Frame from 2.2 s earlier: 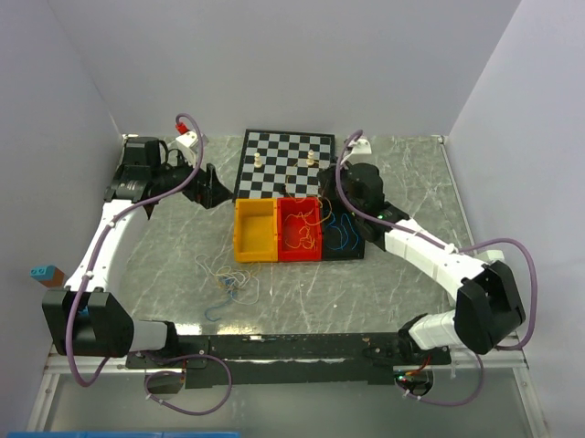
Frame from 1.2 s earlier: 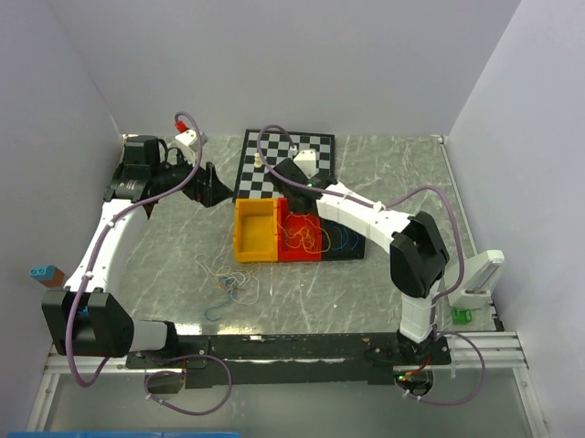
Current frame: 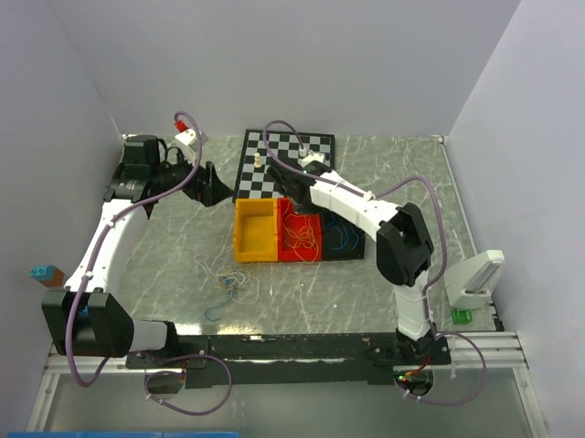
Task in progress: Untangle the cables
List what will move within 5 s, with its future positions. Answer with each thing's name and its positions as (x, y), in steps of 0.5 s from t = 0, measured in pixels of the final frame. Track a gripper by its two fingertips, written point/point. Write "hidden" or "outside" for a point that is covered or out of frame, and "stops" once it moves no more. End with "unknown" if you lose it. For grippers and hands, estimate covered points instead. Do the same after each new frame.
robot's right gripper: (314, 212)/(314, 212) (301, 216)/(301, 216) (294, 217)/(309, 217) (295, 203)/(313, 204) (307, 213)/(309, 213) (312, 218)/(319, 219) (317, 221)/(323, 222) (311, 218)/(323, 218) (317, 220)/(331, 222) (316, 211)/(316, 211) (303, 216)/(303, 216)

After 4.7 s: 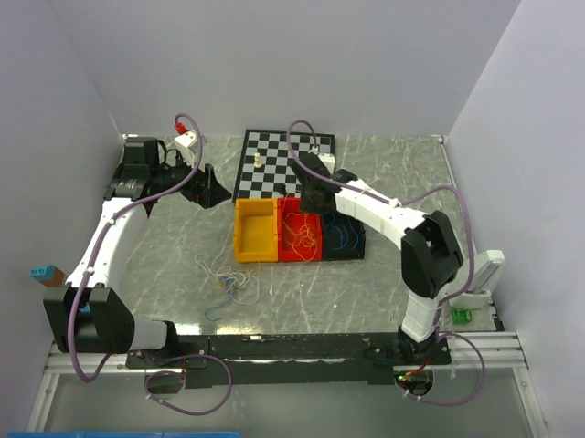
blue cable: (225, 295) (225, 295) (225, 295) (225, 295) (225, 295) (225, 295) (225, 295) (232, 293) (245, 287) (250, 284) (247, 280)
white cable: (230, 277) (230, 277) (230, 277) (230, 277) (230, 277) (230, 277) (230, 277) (234, 277) (243, 274) stops
yellow cable: (232, 280) (232, 280) (232, 280) (232, 280) (232, 280) (232, 280) (232, 280) (235, 276) (243, 269) stops
robot's left gripper: (212, 180)/(231, 194) (210, 180)/(229, 193) (209, 185)/(227, 200) (208, 224)/(220, 242) (197, 246)/(206, 267) (196, 249)/(205, 270) (196, 249)/(205, 269) (198, 248)/(206, 265) (203, 256)/(203, 256) (209, 242)/(208, 270) (221, 243)/(215, 274)
robot's right gripper: (309, 210)/(309, 210) (299, 218)/(299, 218) (294, 220)/(302, 220) (288, 212)/(302, 212) (251, 268)/(261, 258) (225, 284)/(231, 267) (215, 292)/(218, 276) (221, 276)/(221, 276) (241, 251)/(241, 251) (244, 252)/(244, 252) (237, 252)/(237, 252)

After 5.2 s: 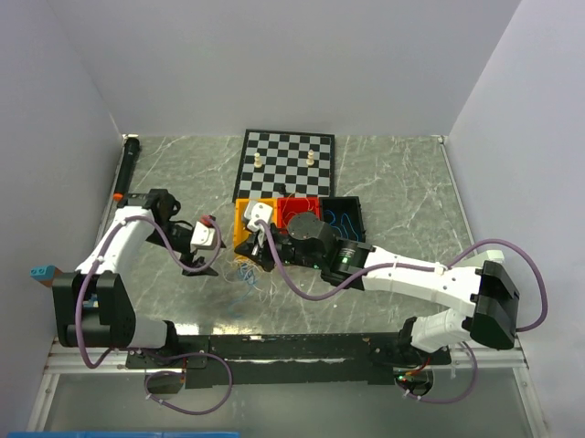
blue cable: (246, 278) (245, 275) (252, 271) (300, 266) (327, 266) (329, 269) (323, 273) (277, 281) (277, 279) (280, 280) (289, 276)
white cable: (247, 273) (248, 269) (260, 252) (286, 251) (307, 254) (310, 253) (306, 255) (265, 271) (267, 273) (270, 274) (276, 273)
yellow cable: (244, 265) (246, 259) (268, 246) (307, 244) (340, 243) (328, 244) (311, 247) (281, 259) (280, 255) (282, 254) (288, 253)
robot's left gripper: (225, 248)/(218, 274) (224, 260)/(224, 260) (219, 260)/(219, 260) (204, 277)/(204, 277) (203, 276)/(203, 276) (203, 276)/(203, 276) (209, 213)/(209, 243) (248, 215)/(241, 248) (276, 228)/(267, 247) (278, 243)/(274, 250) (278, 242)/(268, 260)
robot's right gripper: (235, 249)/(235, 249) (237, 244)/(237, 244) (276, 223)/(276, 223) (323, 226)/(323, 226) (382, 219)/(382, 219) (406, 204)/(406, 204) (304, 224)/(304, 224) (278, 226)/(278, 226) (272, 225)/(272, 225) (277, 220)/(277, 220) (280, 217)/(280, 217)

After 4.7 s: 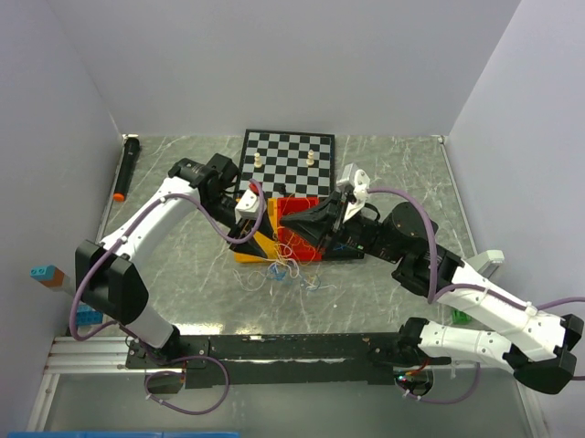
blue cable: (289, 277) (289, 275) (288, 274) (289, 273) (292, 268) (284, 247) (272, 232) (272, 229) stops
white cable: (276, 273) (276, 272) (276, 272) (276, 269) (277, 262) (273, 249) (272, 240) (272, 238) (272, 237) (268, 240) (266, 241)
yellow cable: (288, 254) (288, 252) (288, 250) (289, 250) (290, 249) (280, 226) (268, 209) (266, 217) (265, 227) (261, 236) (260, 240)
robot's left gripper: (277, 241)/(268, 258) (278, 246)/(270, 261) (275, 255)/(275, 255) (276, 250)/(276, 250) (275, 240)/(275, 240) (266, 224)/(266, 224) (256, 209)/(256, 209) (264, 166)/(264, 167) (263, 109)/(263, 109) (271, 182)/(278, 189) (251, 222)/(259, 233)
robot's right gripper: (280, 218)/(280, 218) (281, 215)/(281, 215) (280, 211)/(280, 211) (277, 231)/(288, 214) (314, 244)/(331, 217) (319, 264)/(328, 252) (291, 268)/(306, 252) (273, 228)/(288, 214) (299, 218)/(315, 203) (310, 232)/(330, 222) (314, 234)/(335, 222)

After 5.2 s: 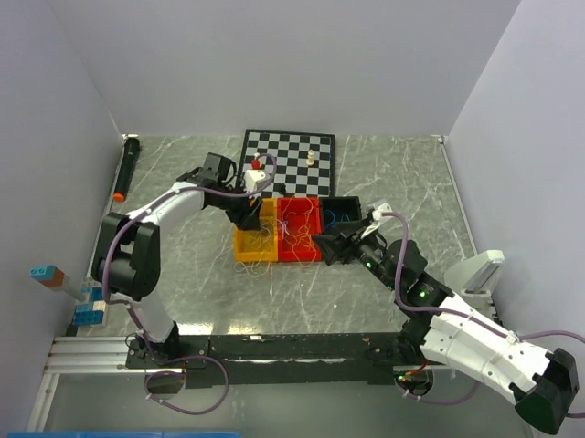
blue cable: (271, 227) (274, 221) (278, 216) (288, 271) (291, 254) (291, 248) (292, 251) (304, 269) (310, 280) stops
white cable: (266, 241) (268, 238) (270, 234) (282, 275) (286, 269) (282, 265) (286, 265) (296, 283) (303, 294) stops
yellow cable: (260, 240) (262, 240) (265, 239) (275, 283) (276, 286) (276, 285) (277, 286) (287, 295) (293, 301) stops
robot's left gripper: (253, 217)/(261, 229) (266, 226)/(267, 228) (269, 215)/(269, 215) (280, 267)/(280, 267) (281, 267)/(281, 267) (284, 260)/(284, 260) (284, 259)/(284, 259) (271, 263)/(270, 286) (288, 270)/(287, 288) (296, 274)/(286, 290) (301, 268)/(295, 289)
robot's right gripper: (313, 235)/(333, 223) (311, 237)/(330, 226) (313, 237)/(332, 225) (318, 239)/(336, 228) (309, 273)/(323, 260) (304, 266)/(314, 260) (304, 259)/(304, 259) (316, 261)/(316, 261) (325, 266)/(325, 266) stops

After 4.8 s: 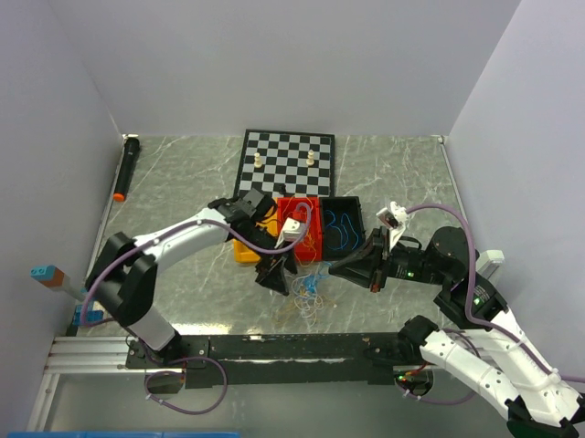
blue cable: (312, 282) (313, 280) (315, 274) (333, 268) (366, 257) (399, 236) (411, 212) (440, 220) (538, 199) (317, 152) (346, 189)
white cable: (304, 297) (304, 296) (303, 294) (291, 294) (273, 291) (264, 278) (251, 261) (228, 258) (225, 266) stops
yellow cable: (295, 303) (295, 302) (295, 301) (285, 297) (268, 293) (255, 283) (237, 274) (221, 273) stops
robot's left gripper: (297, 274)/(289, 294) (300, 272)/(297, 291) (298, 280)/(298, 280) (264, 286)/(264, 286) (234, 281)/(234, 281) (219, 274)/(219, 274) (189, 252)/(189, 252) (178, 248)/(178, 248) (179, 258)/(179, 258) (190, 254)/(190, 254) (192, 256)/(192, 256)
robot's right gripper: (326, 267)/(326, 267) (327, 265)/(327, 265) (330, 262)/(330, 262) (380, 244)/(380, 244) (437, 234)/(437, 234) (513, 200)/(513, 200) (563, 171)/(563, 171) outside (552, 126)/(552, 126) (346, 127)/(346, 127) (346, 131)/(346, 131)

